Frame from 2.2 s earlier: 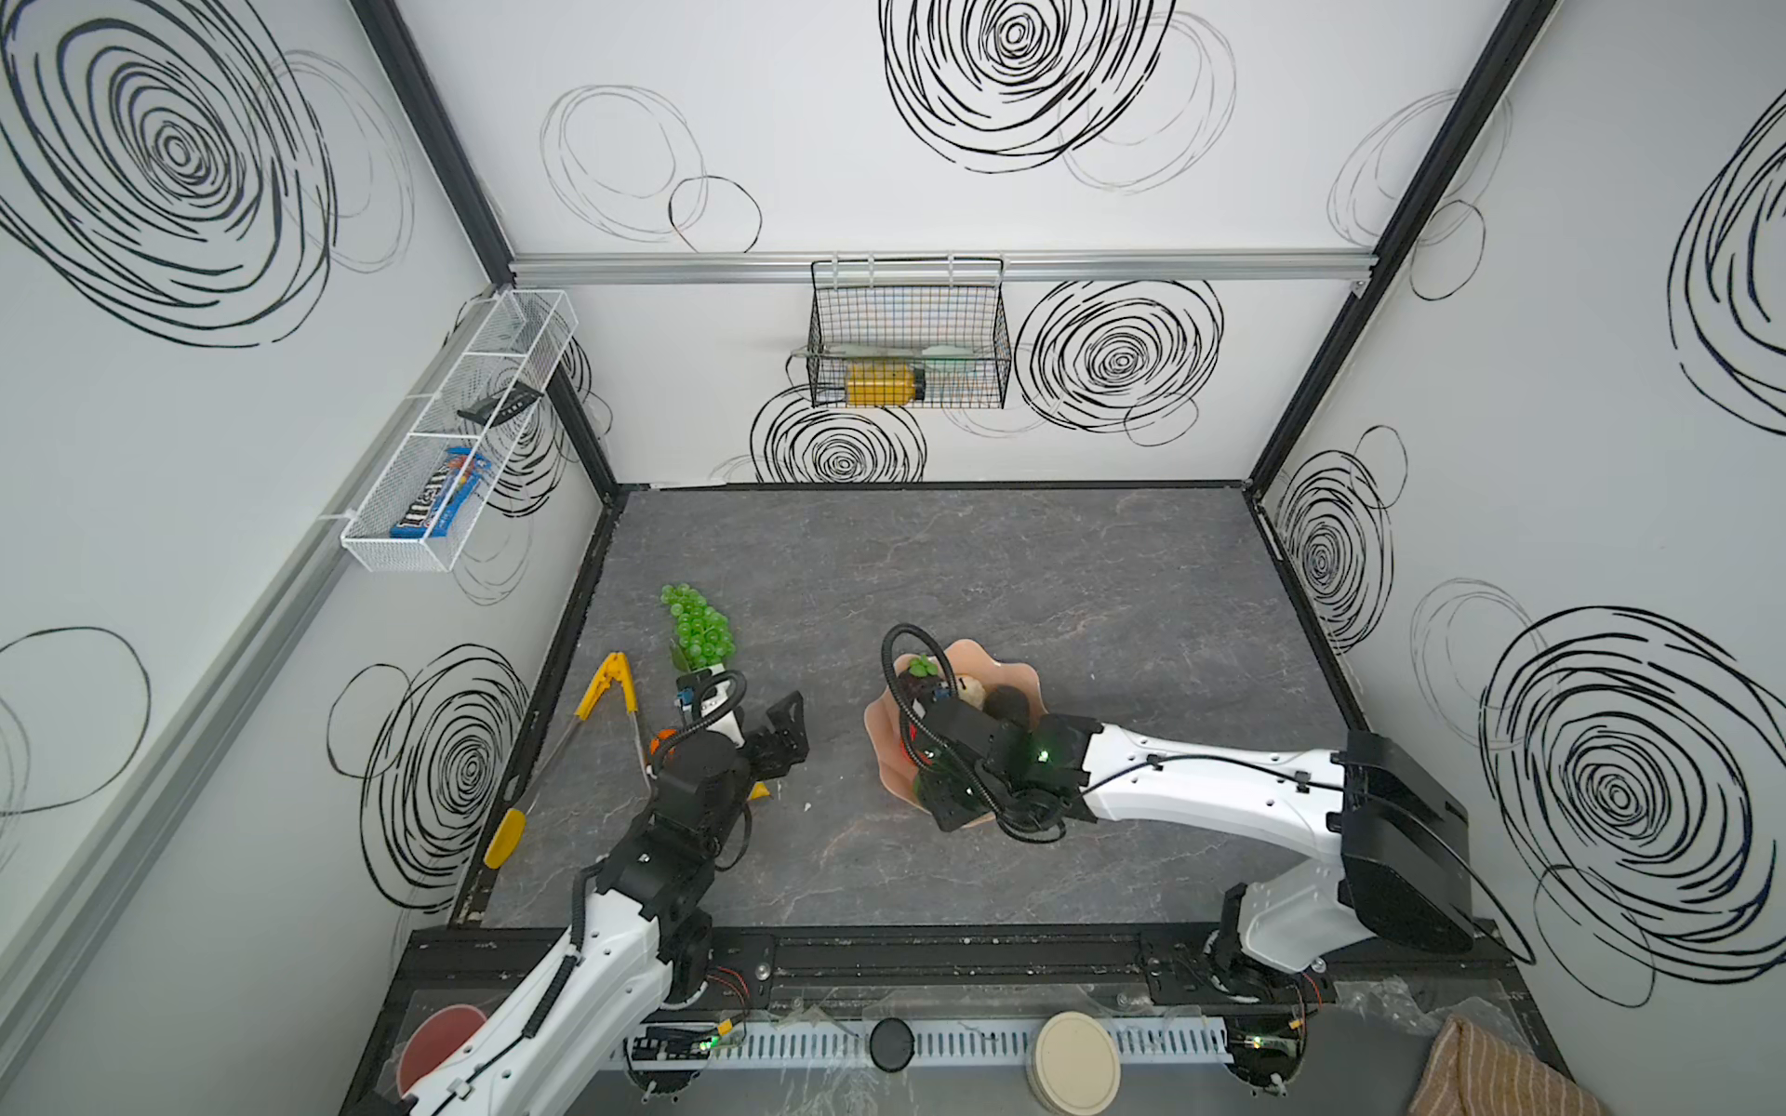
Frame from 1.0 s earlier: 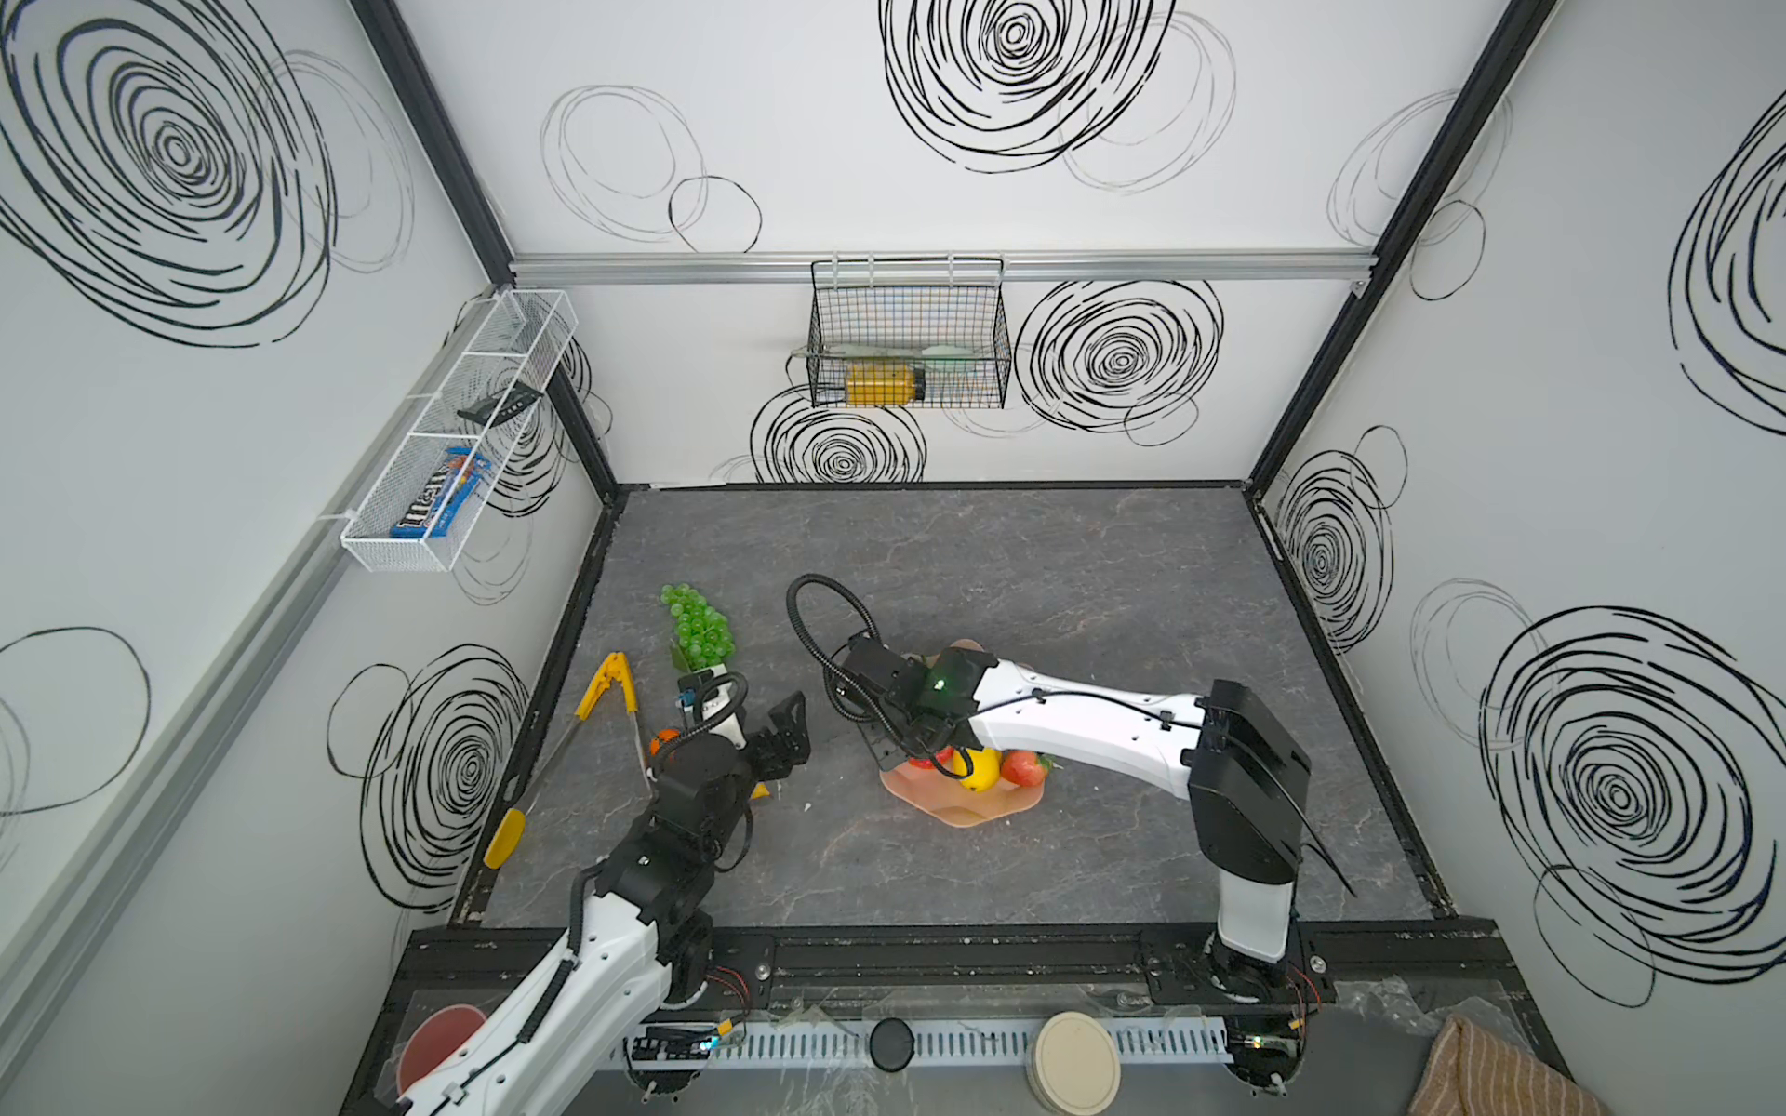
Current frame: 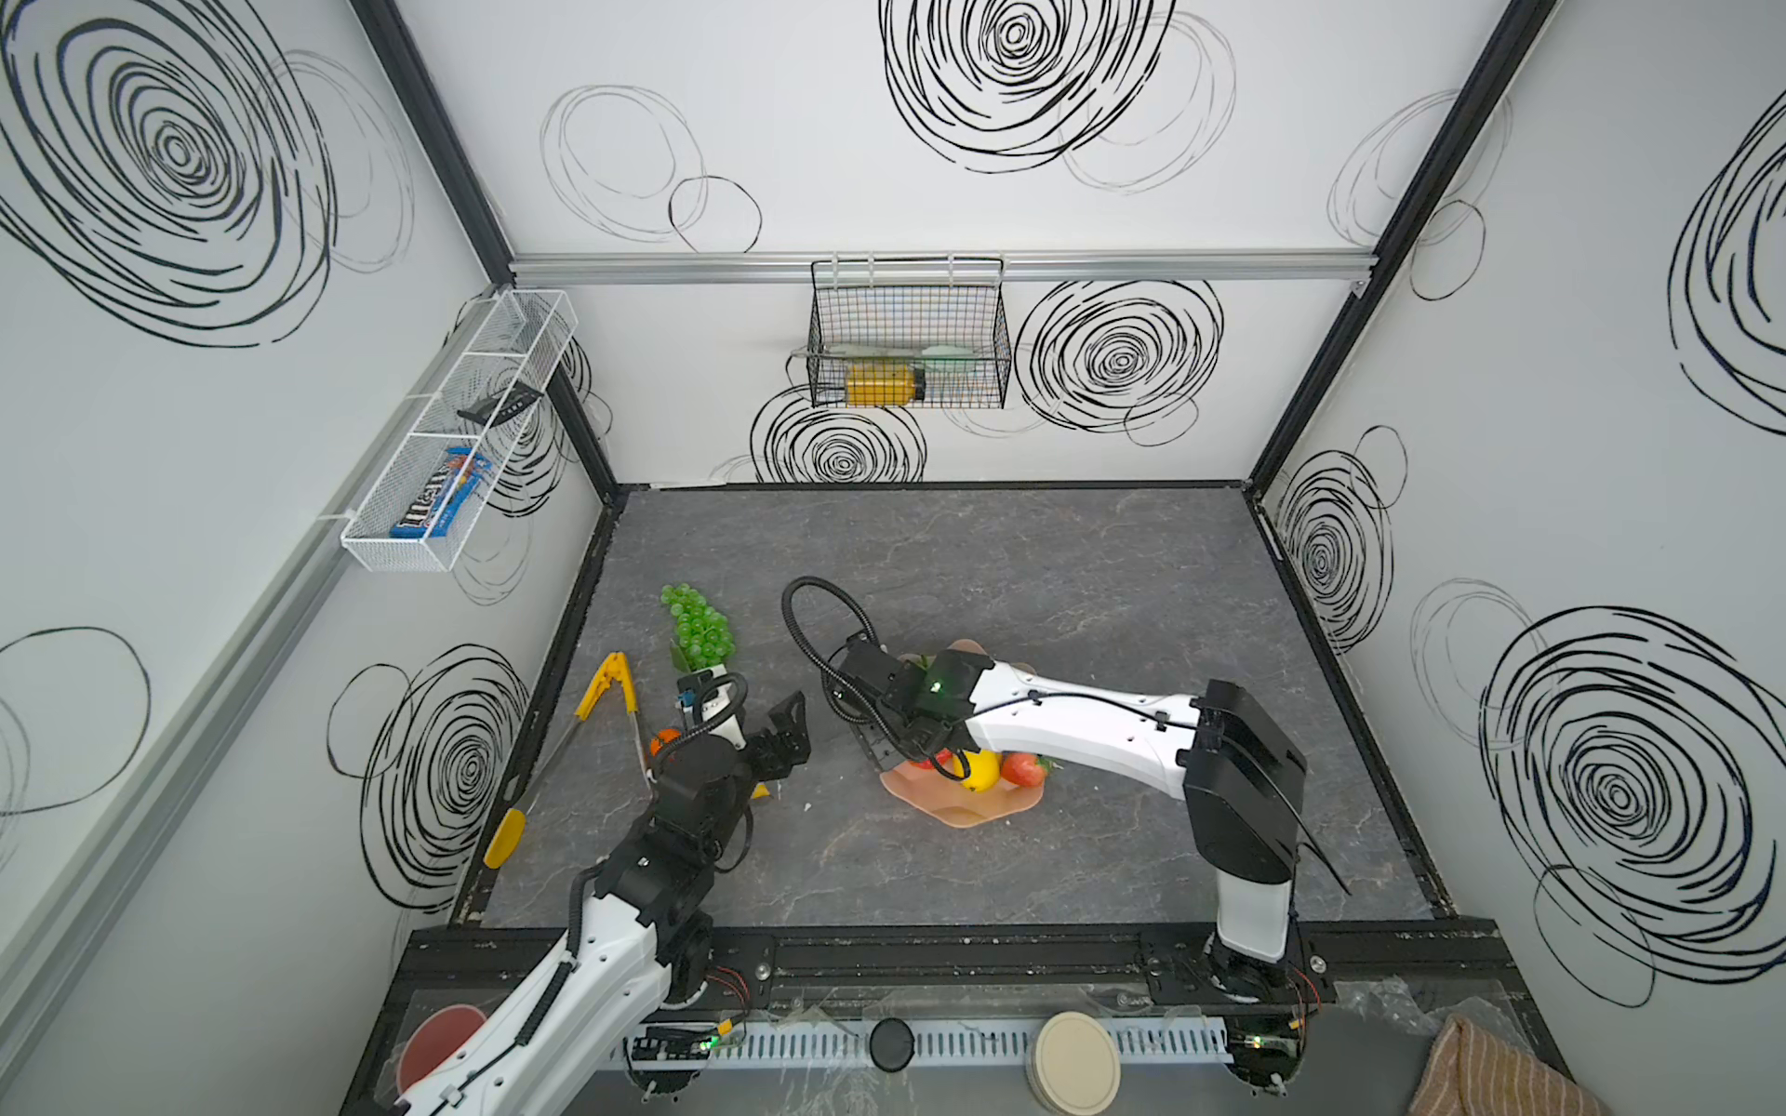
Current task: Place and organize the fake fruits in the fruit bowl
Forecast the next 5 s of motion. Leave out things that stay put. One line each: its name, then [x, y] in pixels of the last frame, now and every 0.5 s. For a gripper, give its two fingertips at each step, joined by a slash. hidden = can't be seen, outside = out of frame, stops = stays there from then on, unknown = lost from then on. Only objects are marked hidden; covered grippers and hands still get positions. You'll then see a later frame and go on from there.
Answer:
small yellow lemon: [751, 784] [751, 784] [751, 784] [751, 784] hidden hidden [862, 689] [915, 706] [952, 720] [962, 727] [971, 726]
left gripper: [745, 689]/[801, 695] [751, 695]/[804, 700] [749, 723]/[802, 734] [740, 752]/[791, 759] [732, 773]/[779, 781] [765, 751]/[808, 759] [823, 705]/[863, 709] [898, 701]/[935, 710] [931, 715]/[965, 735] [939, 719]/[973, 742] [923, 701]/[959, 719]
right gripper: [865, 723]/[893, 764] [887, 742]/[918, 787] [995, 802]/[982, 771] [1053, 821]/[1021, 756] [1060, 821]/[1026, 754] [1047, 820]/[1012, 754] [1029, 814]/[993, 749] [1003, 831]/[960, 769] [987, 830]/[956, 767] [983, 824]/[968, 760] [985, 804]/[967, 749]

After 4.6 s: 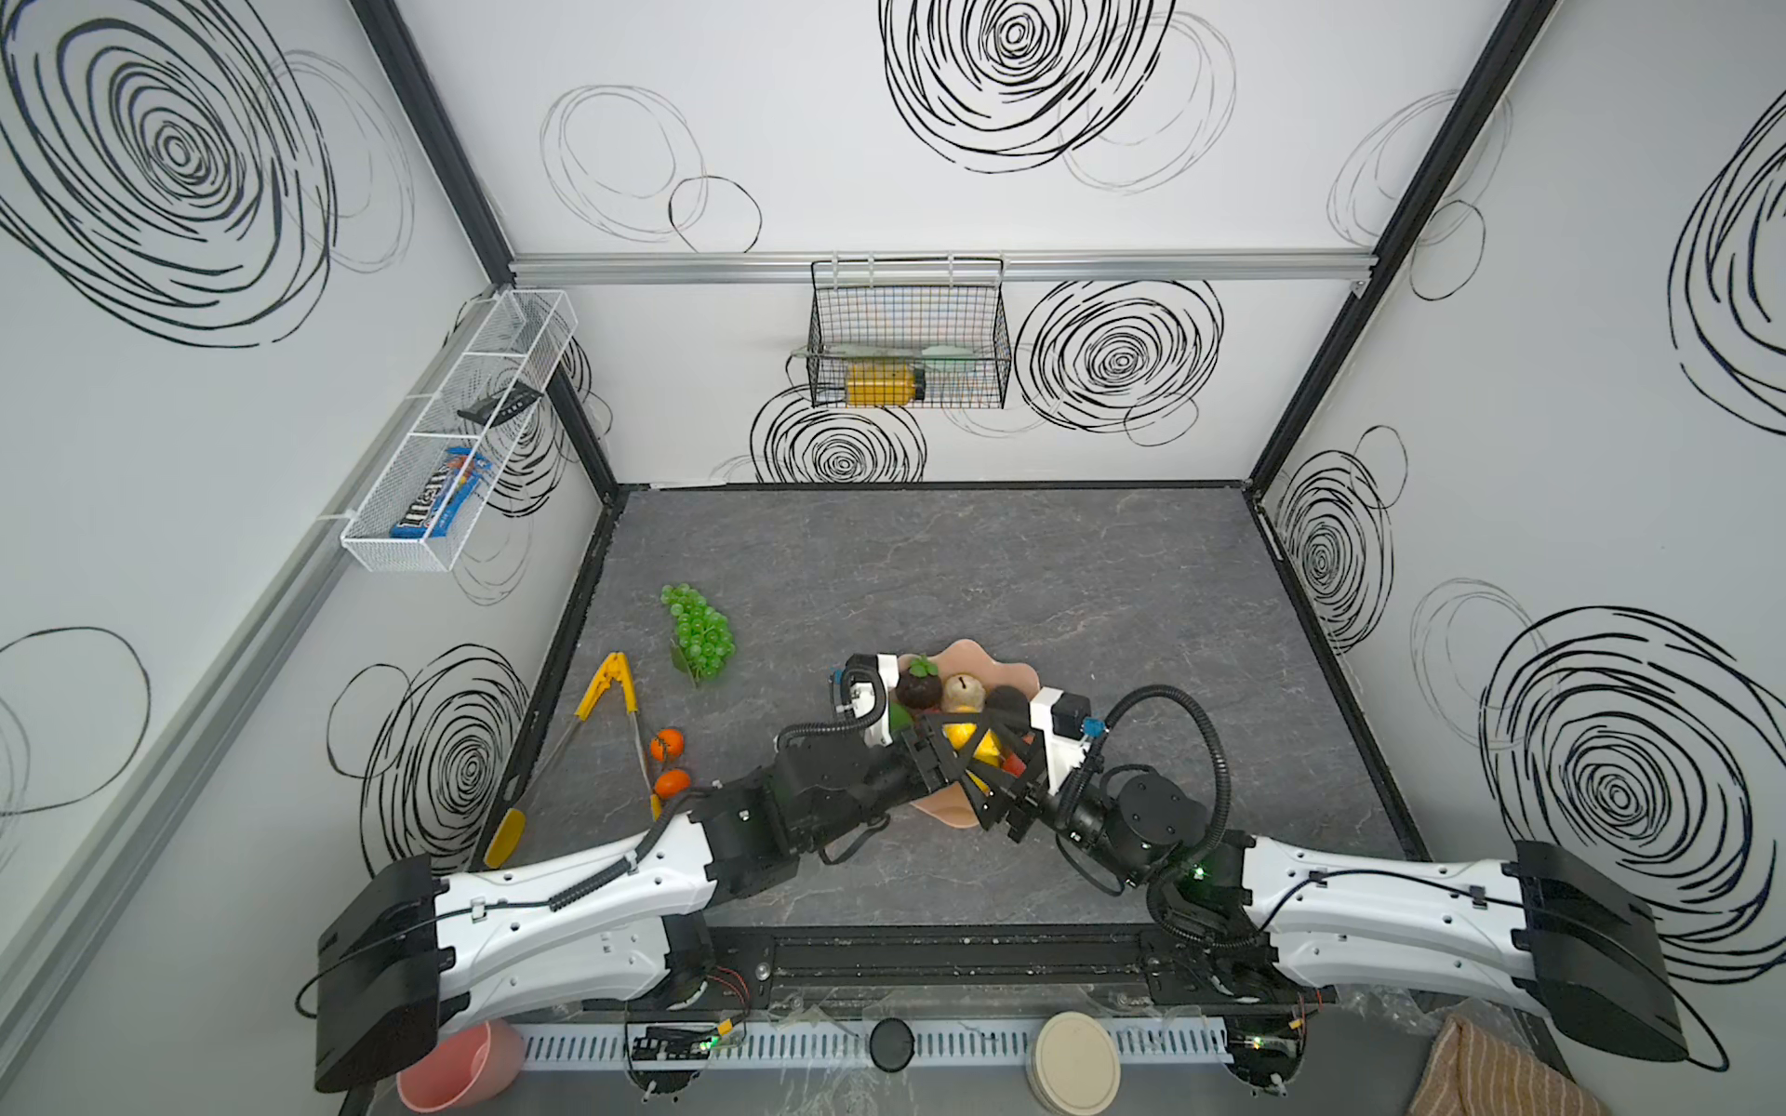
small yellow lemon: [963, 728] [974, 725] [985, 712] [1000, 660] [990, 646] [981, 649] [976, 652] [971, 654] [965, 656] stops
left gripper: [941, 720]/[974, 742] [919, 697]/[955, 713] [875, 679]/[916, 688] [741, 686]/[795, 682] [730, 698]/[783, 695] stops
right gripper: [982, 823]/[971, 759] [985, 800]/[966, 746] [991, 767]/[967, 725] [1006, 698]/[985, 666] [990, 675]/[976, 649] [978, 672]/[964, 650] [973, 675]/[959, 651] [968, 679]/[954, 652] [965, 681]/[951, 650] [963, 681]/[949, 643] [1003, 722]/[981, 675]

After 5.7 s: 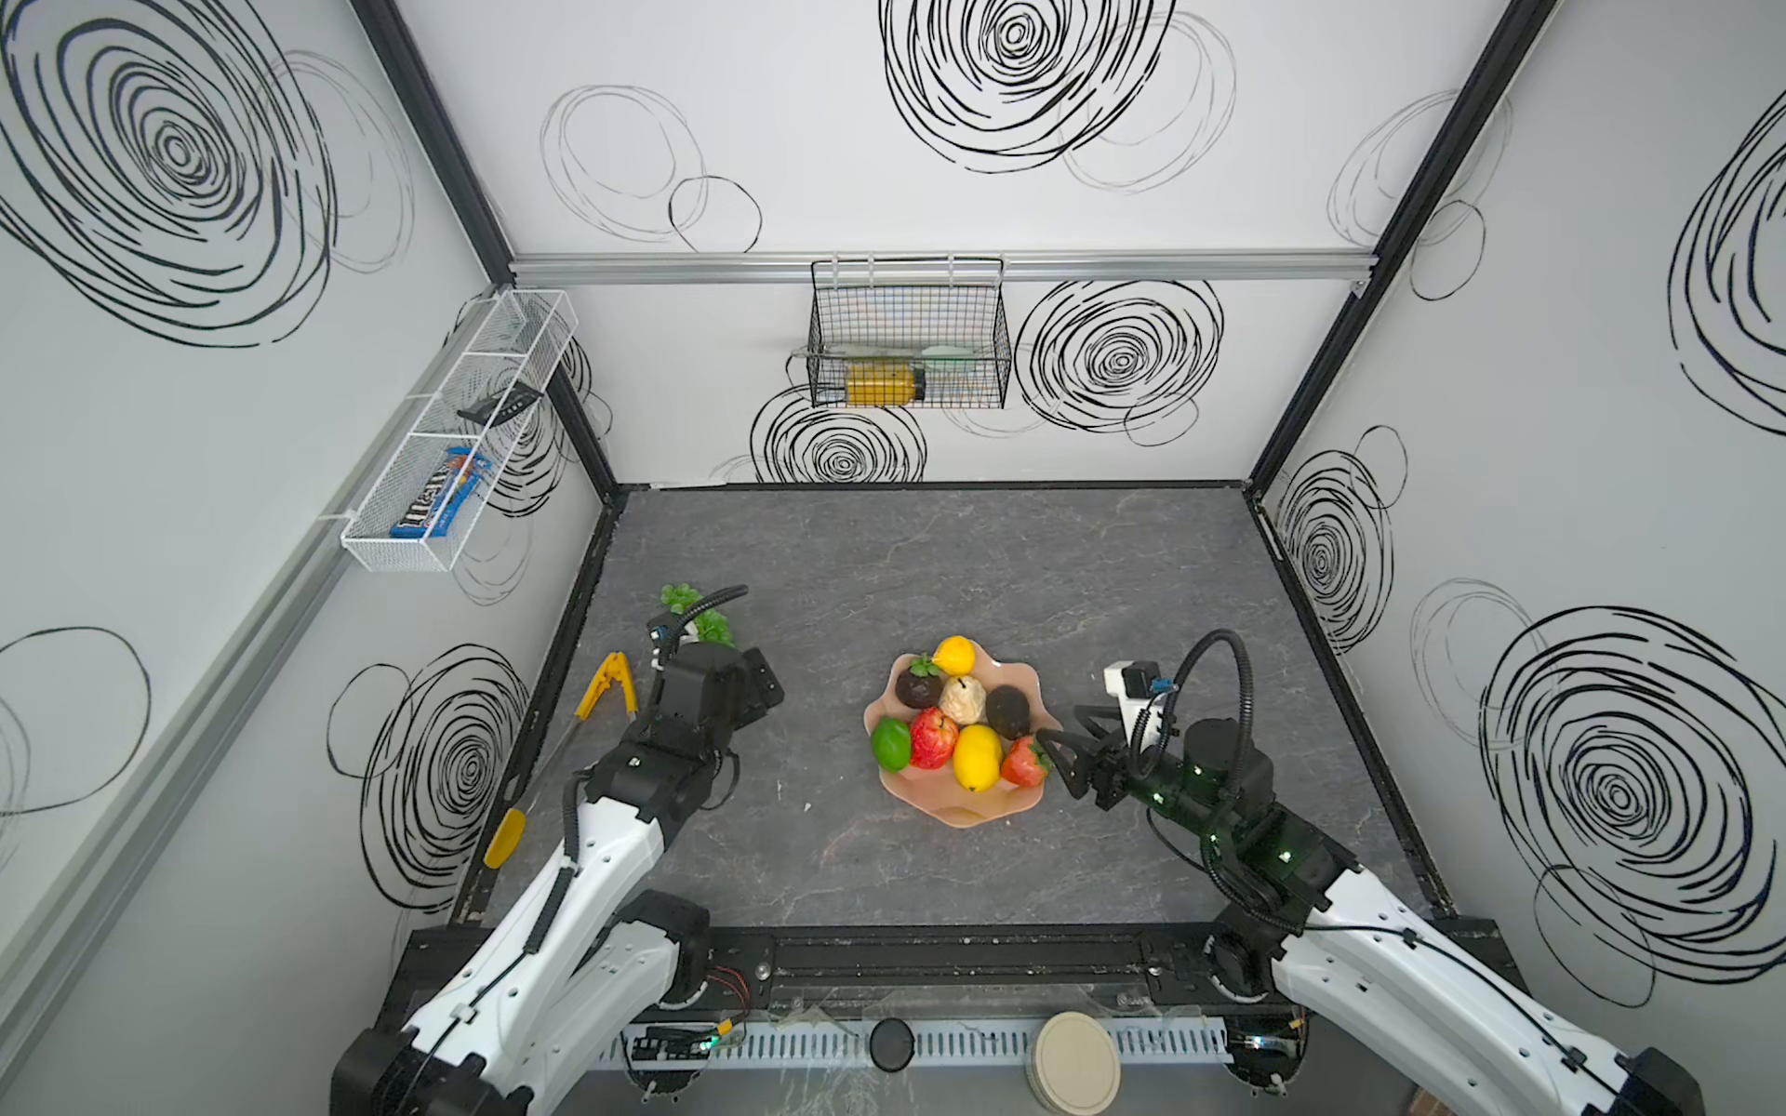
pair of small oranges on a stem: hidden [670, 762] [670, 762] [671, 762] [677, 758] [739, 732] [855, 693] [948, 701] [983, 715] [988, 700] [988, 700]
left gripper: [734, 678]/[779, 689] [659, 706]/[706, 697] [639, 728]/[684, 711] [641, 744]/[678, 721] [649, 744]/[677, 723] [716, 717]/[740, 697] [846, 681]/[867, 670] [948, 692]/[970, 687] [983, 704]/[1005, 698] [984, 689]/[1009, 682] [982, 689]/[1008, 680]

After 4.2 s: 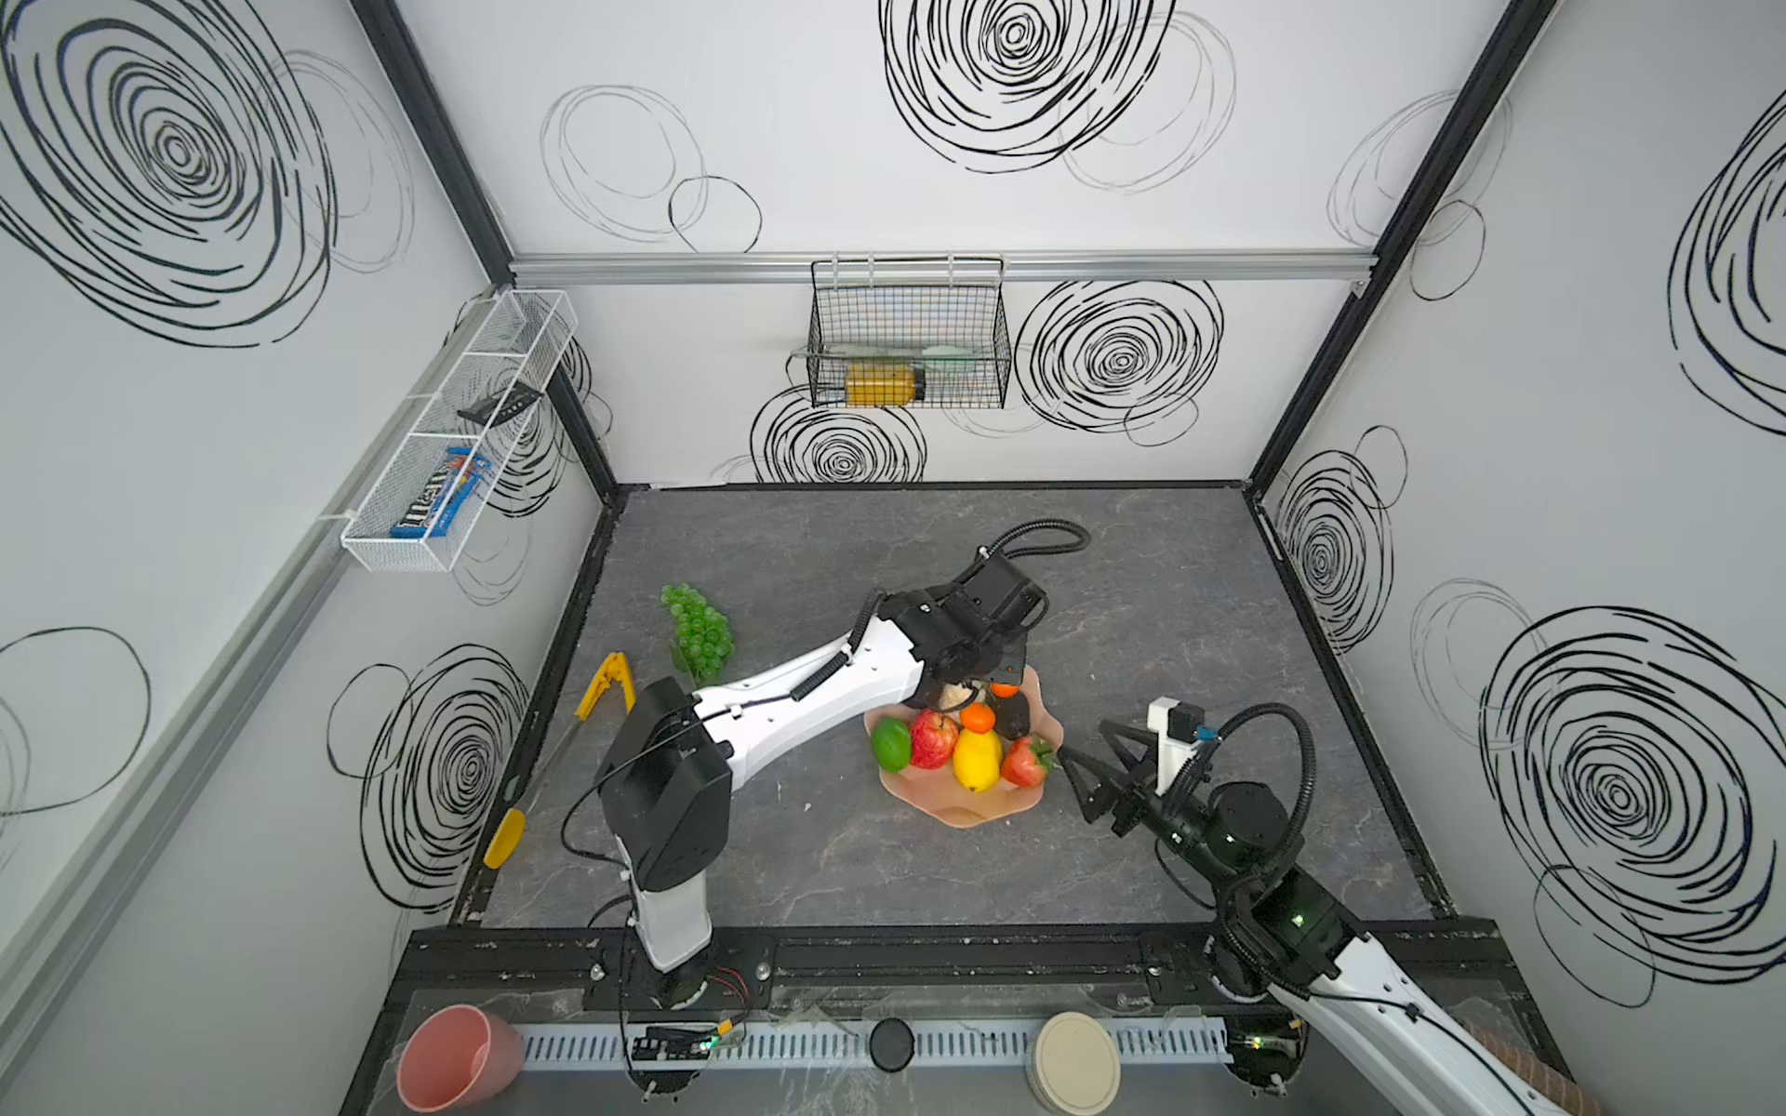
left gripper: [985, 689]/[1010, 684] [983, 689]/[1008, 682] [979, 688]/[1011, 678] [960, 658]/[1007, 653] [772, 656]/[823, 651] [687, 661]/[738, 665] [672, 655]/[718, 669] [670, 644]/[717, 664] [681, 625]/[728, 647] [693, 616]/[736, 638] [706, 610]/[742, 631]

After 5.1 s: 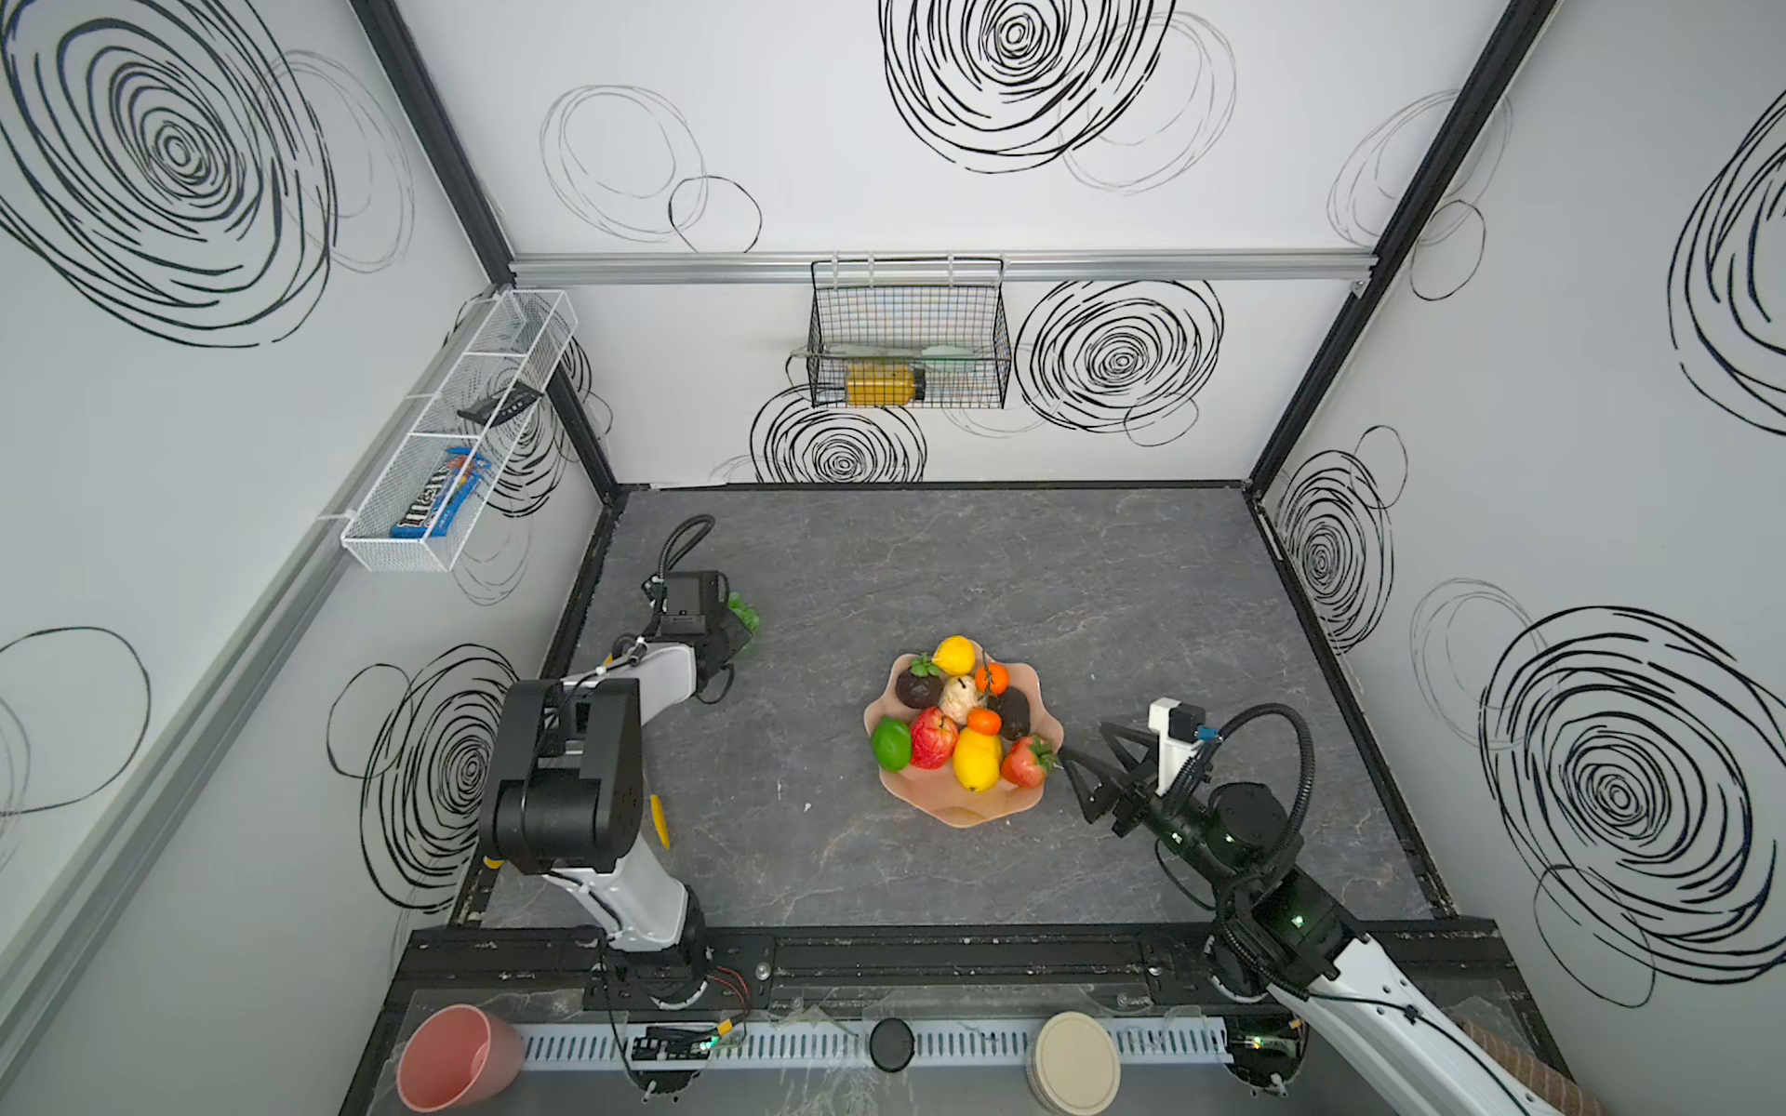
bunch of green grapes: [720, 617] [727, 620] [740, 630] [774, 660] [795, 680] [834, 693] [887, 722] [921, 755] [912, 756] [941, 768] [965, 780]
left gripper: [709, 611]/[742, 631] [718, 608]/[749, 625] [734, 611]/[763, 628] [766, 647]/[790, 668] [780, 667]/[800, 696] [811, 676]/[825, 712] [864, 695]/[872, 737] [908, 724]/[907, 769] [903, 728]/[900, 770] [942, 740]/[932, 780] [966, 746]/[950, 786]

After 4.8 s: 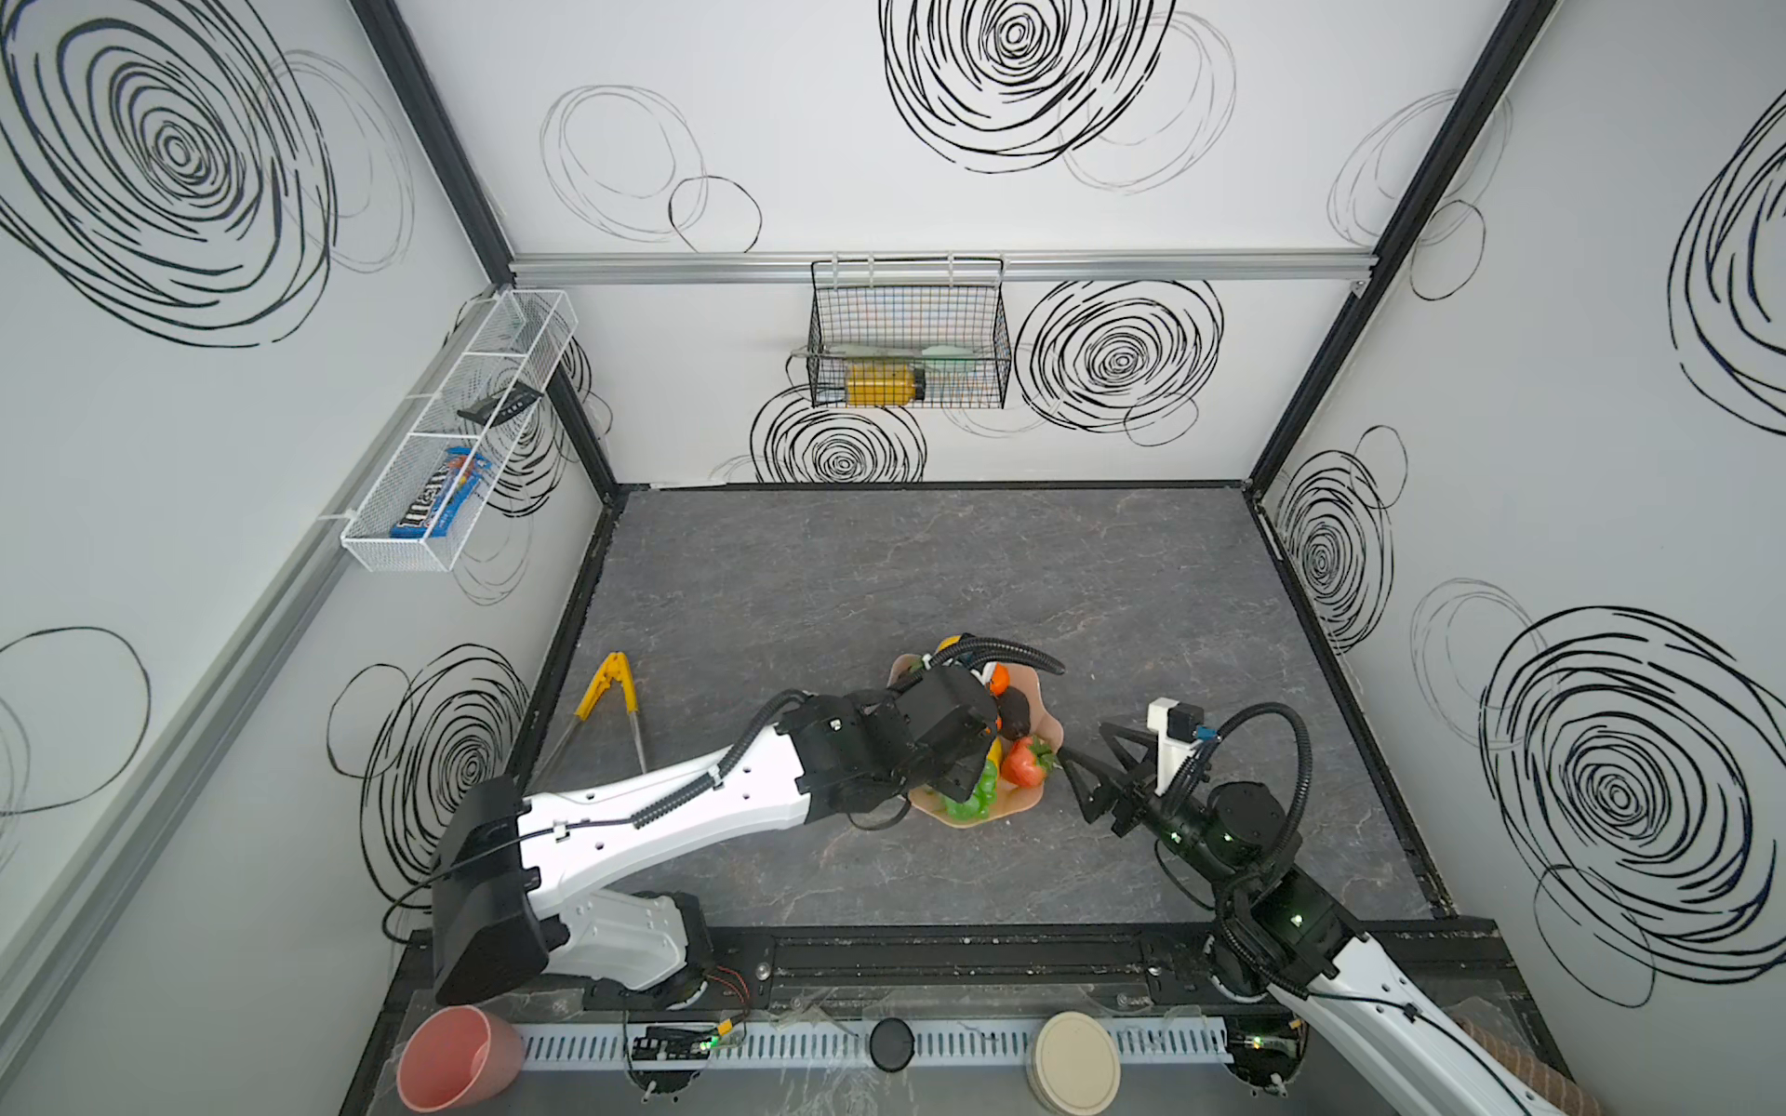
left gripper: [971, 748]/[954, 787] [959, 744]/[943, 786] [947, 740]/[932, 785] [947, 736]/[933, 783] [994, 732]/[975, 776] [1028, 720]/[997, 764] [950, 678]/[946, 699] [813, 634]/[855, 628] [694, 645]/[746, 661] [700, 634]/[750, 643] [698, 628]/[748, 625]
right gripper: [1088, 820]/[1058, 751] [1088, 820]/[1058, 751] [1088, 820]/[1058, 751] [1088, 820]/[1058, 751] [1088, 820]/[1058, 751] [1088, 820]/[1058, 751] [1098, 794]/[1076, 725] [1117, 748]/[1112, 684] [1144, 701]/[1163, 648] [1144, 683]/[1168, 631] [1141, 681]/[1153, 631]

